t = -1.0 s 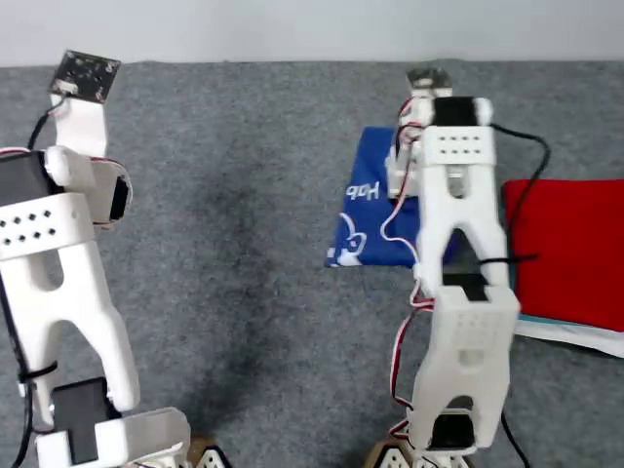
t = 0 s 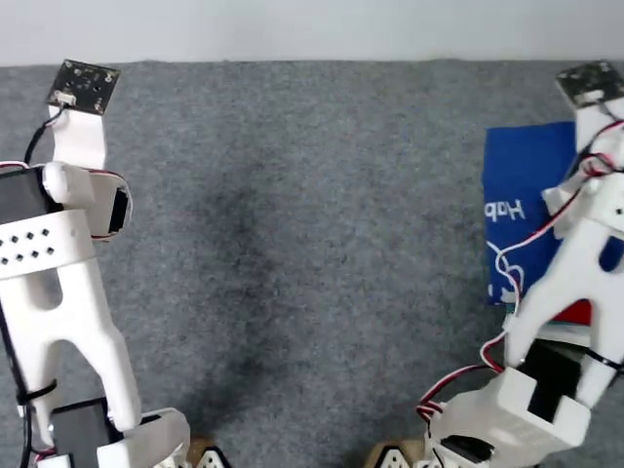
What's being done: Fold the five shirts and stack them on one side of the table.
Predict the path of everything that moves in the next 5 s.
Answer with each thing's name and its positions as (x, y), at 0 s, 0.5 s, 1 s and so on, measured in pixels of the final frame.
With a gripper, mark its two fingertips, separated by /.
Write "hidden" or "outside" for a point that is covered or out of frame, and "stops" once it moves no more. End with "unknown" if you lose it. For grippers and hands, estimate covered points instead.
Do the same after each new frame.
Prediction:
blue printed shirt: (560, 213) (566, 222) (573, 231) (578, 239) stops
left gripper: (88, 213)/(107, 216) (89, 214)/(109, 218) (91, 216)/(110, 219) (92, 216)/(111, 220) (92, 217)/(111, 221) (76, 244)/(100, 242) (123, 280)/(146, 272) (148, 294)/(165, 292) (178, 306)/(191, 307) (192, 314)/(205, 316) (193, 316)/(206, 318)
right gripper: (581, 208)/(590, 205) (593, 223)/(603, 218) (604, 238)/(615, 232) (611, 247)/(622, 240) outside (592, 254)/(620, 254) (513, 288)/(542, 292) (455, 309)/(477, 310) (429, 331)/(446, 329) (426, 340)/(442, 337) (428, 341)/(443, 338)

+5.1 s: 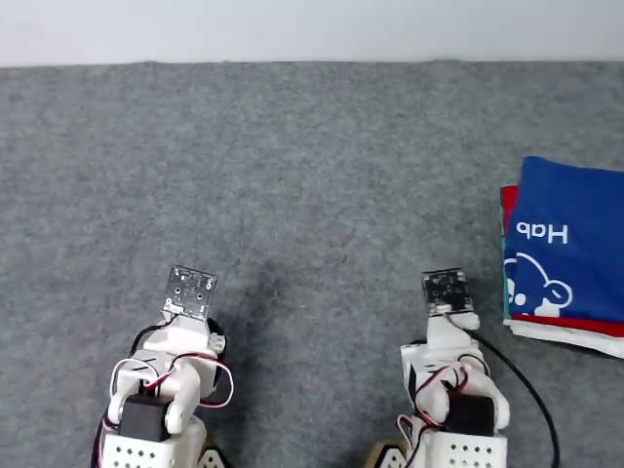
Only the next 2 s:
right gripper: (429, 341)/(444, 338) (458, 349)/(470, 353) stops

